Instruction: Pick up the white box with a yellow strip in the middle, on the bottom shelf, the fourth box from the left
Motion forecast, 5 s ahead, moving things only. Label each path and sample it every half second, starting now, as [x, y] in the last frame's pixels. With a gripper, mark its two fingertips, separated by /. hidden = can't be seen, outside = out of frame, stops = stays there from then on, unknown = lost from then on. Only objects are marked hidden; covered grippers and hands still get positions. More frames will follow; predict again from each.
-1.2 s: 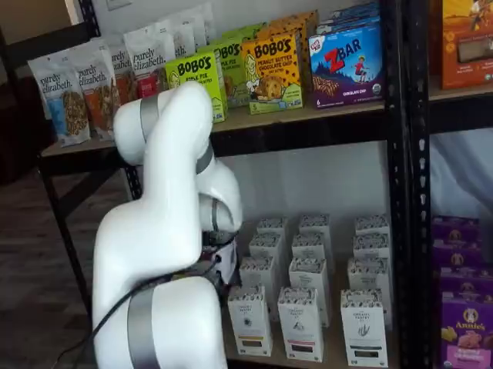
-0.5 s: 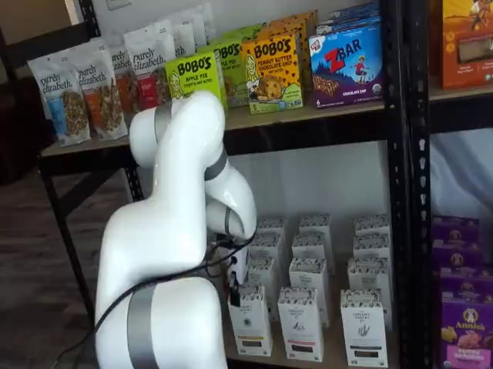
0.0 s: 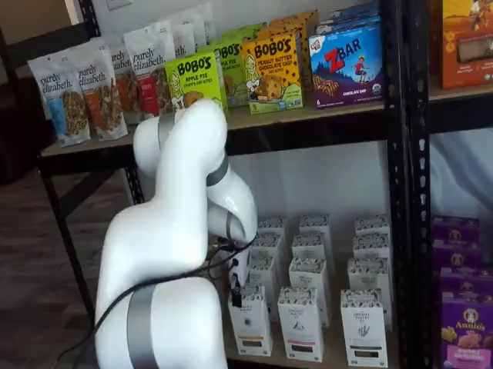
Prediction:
white box with yellow strip: [250, 321] [250, 321] [250, 321] [250, 321] [250, 321] [250, 321] [250, 322] [249, 322] [246, 325] [246, 330] [245, 335]
gripper: [237, 298]/[244, 276] [240, 299]/[247, 277] [241, 304]/[248, 283] [242, 307]/[249, 286] [243, 308]/[249, 288] [244, 307]/[249, 290] [245, 306]/[249, 292] [244, 306]/[248, 293] [241, 309]/[245, 296] [242, 314]/[246, 300] [240, 318]/[244, 303]

